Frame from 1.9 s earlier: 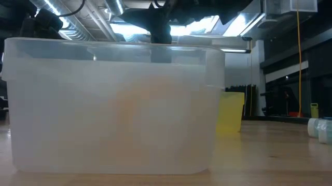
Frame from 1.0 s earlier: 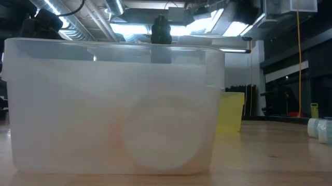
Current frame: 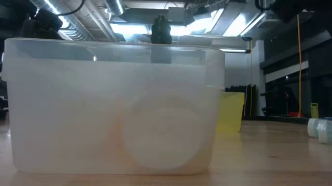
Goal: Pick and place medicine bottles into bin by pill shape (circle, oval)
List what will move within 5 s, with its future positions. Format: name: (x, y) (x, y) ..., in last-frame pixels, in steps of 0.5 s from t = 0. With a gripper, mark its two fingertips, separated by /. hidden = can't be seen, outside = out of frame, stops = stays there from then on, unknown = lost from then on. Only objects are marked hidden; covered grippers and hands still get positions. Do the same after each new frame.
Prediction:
black robot gripper: outside outside outside outside outside outside (201, 33)/(215, 36) (194, 60)/(207, 62) (189, 73)/(202, 74) (187, 75)/(200, 77) (187, 75)/(200, 77)

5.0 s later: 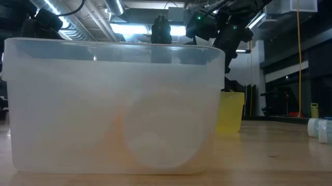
black robot gripper: (187, 75)/(200, 77) (186, 75)/(201, 77) (179, 74)/(209, 79) (182, 63)/(215, 70) (185, 51)/(222, 61) (197, 49)/(233, 61) (222, 62)/(251, 73) (247, 75)/(269, 86) (271, 88)/(289, 98) (293, 103)/(311, 109) (310, 116)/(327, 120)

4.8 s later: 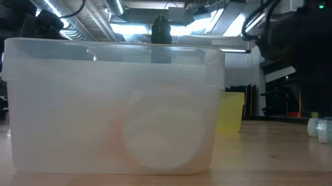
pale green bottle with white cap: (322, 129) (322, 129) (322, 129) (321, 128) (302, 126) (262, 93) (227, 62) (211, 51) (207, 56) (208, 59) (211, 58)
black robot gripper: (306, 111)/(325, 116) (315, 124)/(330, 127) (323, 130)/(331, 133) (323, 131)/(331, 134) (307, 133)/(313, 136) (260, 98)/(264, 100) (218, 64)/(224, 68) (200, 53)/(208, 57) (197, 60)/(207, 63) (196, 64)/(212, 67) (196, 64)/(217, 68)

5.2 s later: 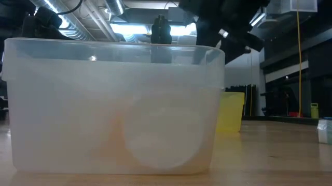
pale green bottle with white cap: (328, 132) (328, 132) (328, 132) (328, 132) (328, 132) (328, 132) (329, 131) (329, 131) (327, 132) (324, 132) (281, 125)
black robot gripper: (196, 65)/(219, 68) (237, 54)/(250, 63) (284, 11)/(294, 13) (296, 14)/(309, 15) outside outside outside outside outside outside (264, 130)/(268, 135)

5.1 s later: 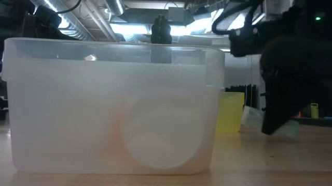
pale green bottle with white cap: (270, 123) (245, 91) (220, 60) (212, 64) (213, 70) hidden hidden hidden hidden hidden hidden
black robot gripper: (264, 130)/(268, 135) (238, 97)/(243, 101) (213, 63)/(218, 68) (205, 68)/(212, 72) (206, 74)/(213, 78) (202, 74)/(216, 78) (253, 44)/(266, 48) outside outside outside outside

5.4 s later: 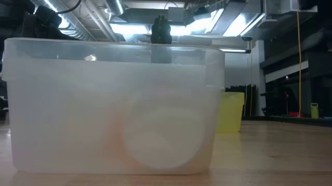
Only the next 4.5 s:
pink pill bottle: hidden hidden hidden hidden (273, 82) (218, 51) hidden hidden hidden hidden
black robot gripper: outside outside outside outside (279, 88)/(286, 94) (211, 56)/(218, 60) (206, 71)/(218, 74) outside outside outside

